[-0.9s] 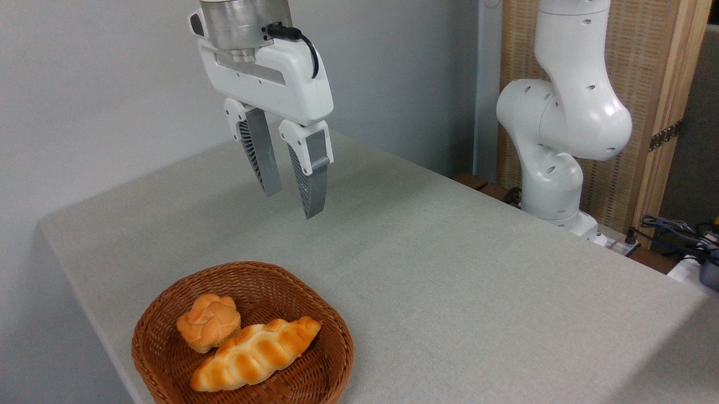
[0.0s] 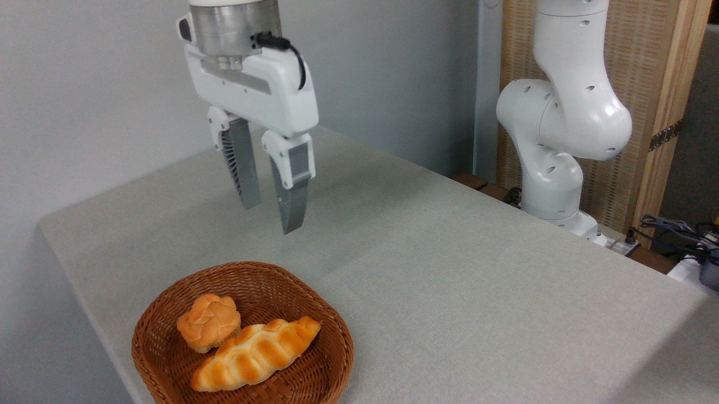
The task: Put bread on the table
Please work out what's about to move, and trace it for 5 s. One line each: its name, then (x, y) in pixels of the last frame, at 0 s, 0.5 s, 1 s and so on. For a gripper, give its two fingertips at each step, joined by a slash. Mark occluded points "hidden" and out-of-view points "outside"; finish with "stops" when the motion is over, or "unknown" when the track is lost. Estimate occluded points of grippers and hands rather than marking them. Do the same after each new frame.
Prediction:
round knotted bread roll: (209, 322) (209, 322) (209, 322) (207, 324) (206, 327) (206, 325) (202, 320) (253, 270) (287, 257) (322, 244) (351, 234)
robot gripper: (253, 205)/(292, 230) (214, 248)/(245, 277) (201, 284)/(227, 315) (190, 298)/(214, 330) (190, 308)/(211, 339) (192, 316)/(208, 337) (190, 310)/(203, 327) (238, 260)/(255, 276) (275, 249)/(289, 263) (311, 238)/(322, 250) (336, 225)/(347, 238)

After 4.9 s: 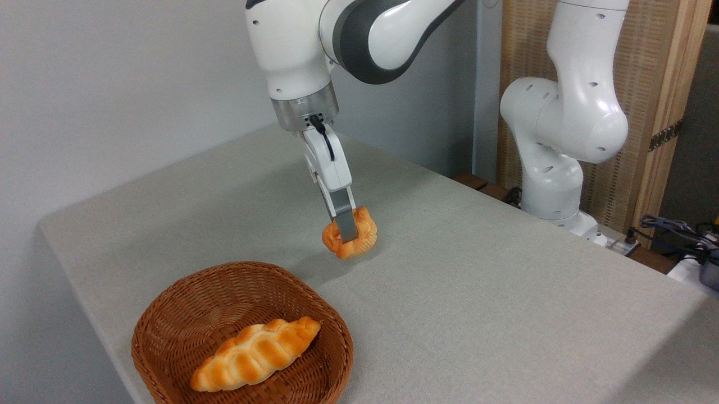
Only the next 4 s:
round knotted bread roll: (349, 233) (356, 239) (363, 244) stops
robot gripper: (340, 229)/(349, 240) (320, 208)/(336, 227) (301, 187)/(325, 213) (292, 178)/(325, 203) (281, 178)/(319, 204) (278, 179)/(316, 204) (273, 181)/(309, 208) (261, 184)/(300, 211) (259, 187)/(298, 213)

